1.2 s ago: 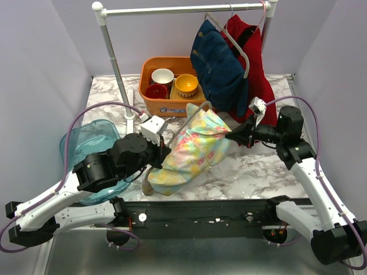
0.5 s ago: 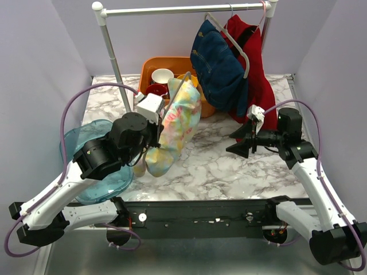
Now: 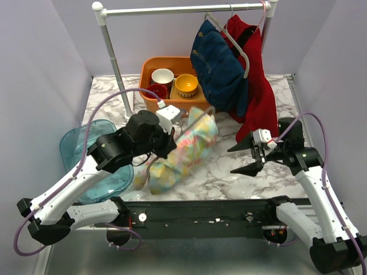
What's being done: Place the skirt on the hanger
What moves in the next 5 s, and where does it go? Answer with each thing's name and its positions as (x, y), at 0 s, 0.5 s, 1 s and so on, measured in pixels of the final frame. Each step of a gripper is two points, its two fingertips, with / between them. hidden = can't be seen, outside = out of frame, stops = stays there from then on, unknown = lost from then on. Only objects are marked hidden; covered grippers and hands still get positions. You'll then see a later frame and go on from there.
pastel floral skirt: (181, 152) (197, 183) (204, 192) (206, 189) (207, 187) (205, 182) (188, 167) (166, 126) (172, 83) (177, 60) (177, 60)
grey hanger: (176, 143) (196, 167) (205, 175) (206, 173) (209, 171) (206, 166) (184, 153) (158, 114) (162, 68) (165, 47) (168, 47)
robot's left gripper: (177, 146)/(177, 146) (200, 180)/(200, 180) (206, 174)/(206, 174) (198, 164)/(202, 175) (179, 168)/(183, 186) (181, 175)/(181, 175) (170, 172)/(170, 172) (139, 138)/(139, 138) (155, 93)/(155, 93) (159, 58)/(159, 58) (164, 59)/(164, 59)
robot's right gripper: (231, 170)/(228, 150) (230, 173)/(226, 153) (226, 173)/(222, 163) (223, 167)/(223, 167) (224, 167)/(224, 167) (224, 166)/(224, 166) (230, 163)/(228, 146) (234, 148)/(238, 133) stops

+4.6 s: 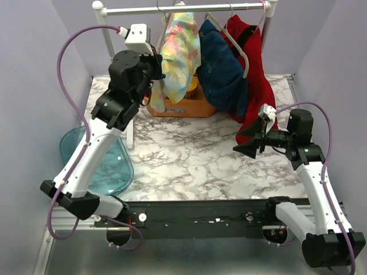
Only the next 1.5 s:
pastel floral skirt: (178, 56) (176, 61) (171, 66) (174, 64)
grey hanger: (165, 43) (168, 47) (167, 49) (170, 53)
robot's left gripper: (160, 55)/(160, 55) (162, 63)/(168, 63) (130, 88)/(153, 92) (121, 137)/(141, 141)
robot's right gripper: (234, 147)/(238, 133) (234, 147)/(238, 133) (242, 143)/(254, 126) (276, 111)/(302, 106)

